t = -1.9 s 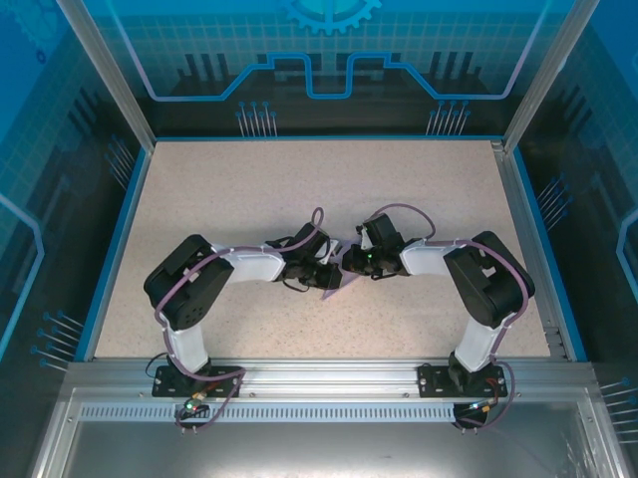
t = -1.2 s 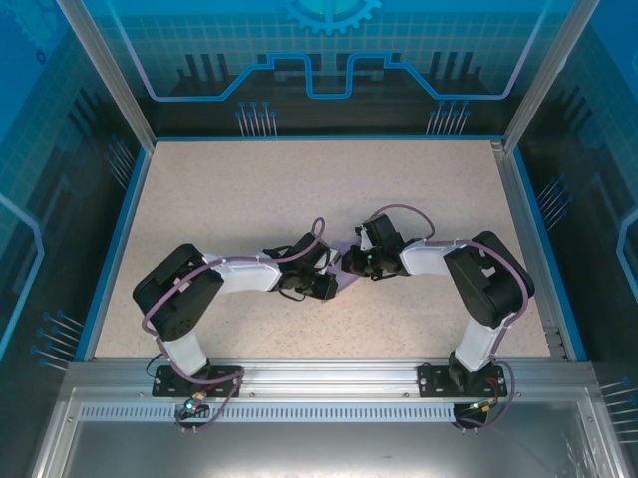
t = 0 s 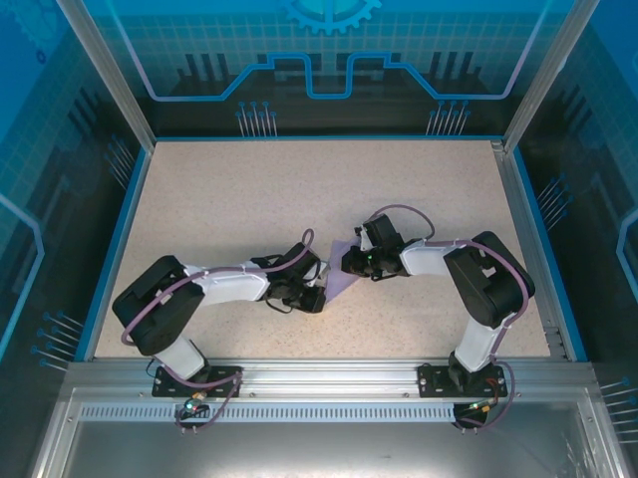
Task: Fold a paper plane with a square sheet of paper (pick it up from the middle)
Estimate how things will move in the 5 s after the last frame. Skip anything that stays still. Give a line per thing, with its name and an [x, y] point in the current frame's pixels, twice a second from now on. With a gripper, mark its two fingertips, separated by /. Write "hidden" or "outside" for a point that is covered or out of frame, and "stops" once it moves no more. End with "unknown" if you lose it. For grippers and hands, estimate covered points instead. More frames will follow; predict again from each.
robot's left gripper: [319, 306]/[321, 307] [332, 281]/[336, 282] [327, 283]/[335, 285] [328, 283]/[336, 285] [324, 283]/[333, 285] [328, 284]/[330, 285] stops

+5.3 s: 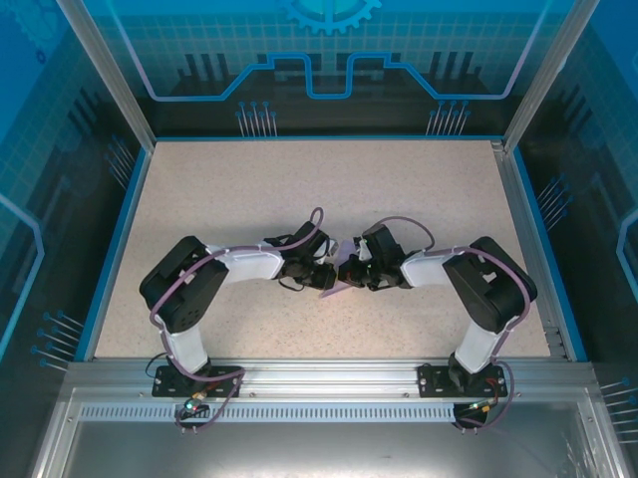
robot's left gripper: [327, 283]/[331, 284] [325, 278]/[332, 281] [330, 286]/[333, 287] [328, 289]/[331, 290] [328, 291]/[330, 291] [322, 295]/[325, 296] [316, 301]/[319, 302] [329, 283]/[333, 284] [331, 290]/[334, 291] stops
robot's right gripper: [339, 278]/[339, 278] [336, 278]/[336, 278] [336, 278]/[336, 278] [336, 278]/[336, 278] [337, 278]/[337, 278] [337, 278]/[337, 278] [337, 278]/[337, 278] [338, 279]/[338, 279] [339, 280]/[339, 280] [345, 279]/[345, 279] [359, 267]/[359, 267]

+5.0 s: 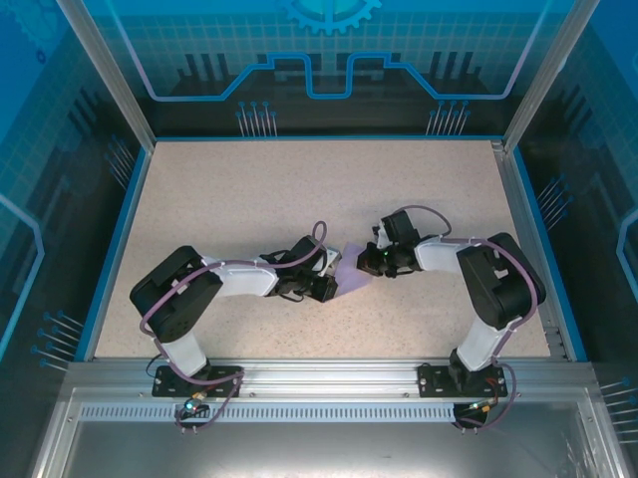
purple folded paper: [353, 270] [353, 270] [350, 272] [348, 273] [345, 275] [343, 276] [343, 276] [342, 275] [336, 257] [330, 240] [328, 230]
robot's left gripper: [330, 291]/[332, 292] [330, 291]/[332, 292] [327, 293]/[330, 294] [326, 287]/[333, 290] [319, 278]/[328, 281] [319, 282]/[326, 284] [319, 282]/[325, 283] [312, 269]/[324, 271] [295, 258]/[312, 253] [298, 266]/[310, 254] [306, 253]/[310, 246]
robot's right gripper: [359, 267]/[359, 267] [372, 253]/[372, 253] [385, 241]/[386, 242] [364, 259]/[375, 264] [351, 268]/[363, 274] [347, 262]/[358, 268] [339, 264]/[348, 269] [337, 266]/[338, 267] [329, 241]/[329, 241] [325, 225]/[325, 225] [323, 221]/[323, 221]

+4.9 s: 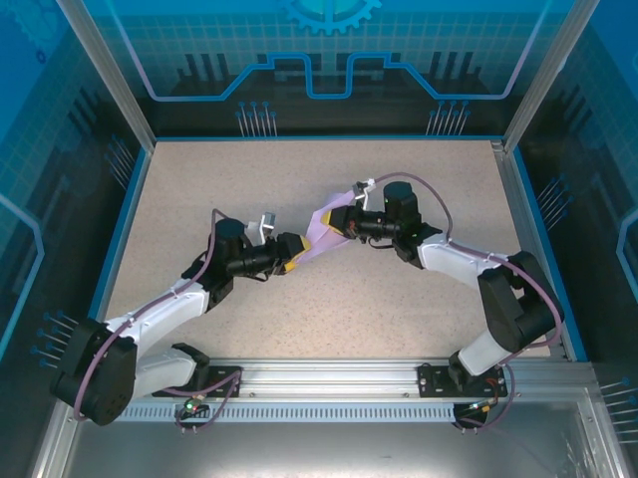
purple folded paper: [328, 230] [327, 232] [322, 231] [313, 226] [320, 253] [327, 264] stops
robot's left gripper: [305, 255]/[310, 246] [307, 251]/[309, 248] [304, 245]/[304, 245] [288, 244]/[288, 244] [316, 274]/[316, 274] [323, 283]/[334, 305] [286, 262]/[312, 274] [263, 268]/[286, 260] [266, 269]/[288, 260] [269, 272]/[291, 263] [279, 273]/[301, 266]
robot's right gripper: [323, 220]/[323, 220] [324, 222]/[324, 222] [331, 218]/[338, 225] [370, 224]/[383, 232] [376, 225]/[390, 233] [368, 233]/[382, 239] [346, 247]/[359, 249] [315, 276]/[321, 275] [317, 277]/[322, 277] [327, 284]/[330, 283] [332, 287]/[333, 287]

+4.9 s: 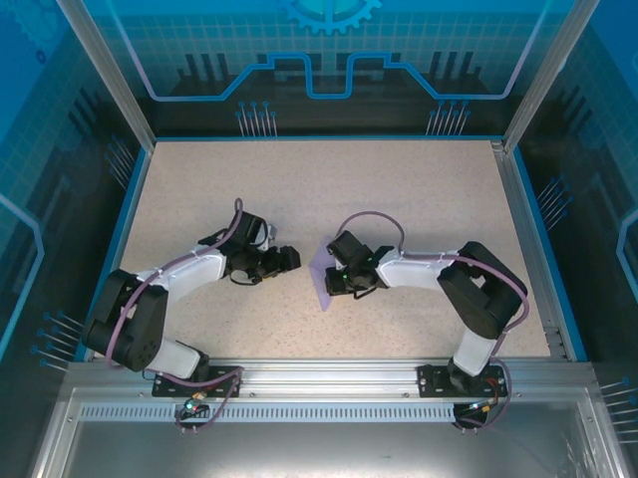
purple folded paper: [329, 268] [331, 267] [331, 266] [331, 266] [332, 265] [333, 266] [335, 266] [337, 267] [339, 267] stops
robot's left gripper: [277, 273]/[298, 266] [292, 275]/[311, 267] [307, 273]/[325, 266] [313, 269]/[328, 263] [315, 266]/[324, 263] [315, 272]/[320, 271] [316, 270]/[318, 270] [322, 268]/[324, 268] [331, 271]/[333, 271] [335, 272]/[337, 272] [340, 272]/[341, 271]

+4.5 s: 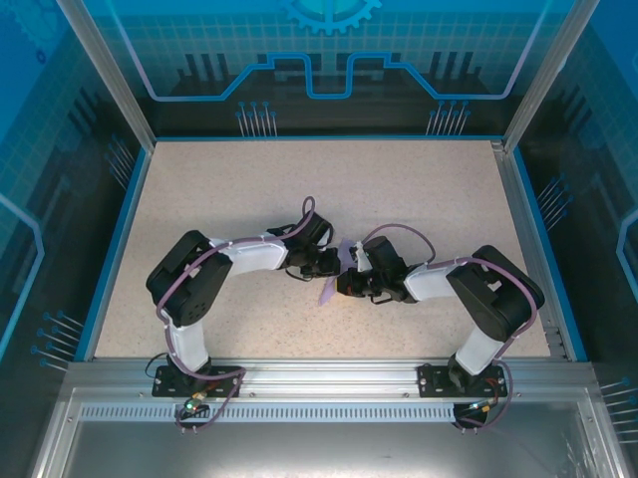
robot's left gripper: [335, 272]/[337, 272] [340, 272]/[341, 271] [340, 272]/[342, 272] [340, 272]/[342, 272] [340, 272]/[342, 272] [345, 272]/[346, 272] [349, 273]/[350, 273] [349, 273]/[351, 273] [350, 275]/[352, 275] [348, 272]/[360, 270] [350, 273]/[361, 273]
robot's right gripper: [338, 286]/[338, 286] [339, 286]/[339, 286] [350, 285]/[350, 285] [356, 282]/[357, 282] [354, 278]/[355, 279] [353, 278]/[354, 279] [353, 278]/[354, 278] [353, 278]/[354, 278] [356, 277]/[357, 278] [364, 271]/[366, 271] [372, 265]/[373, 265]

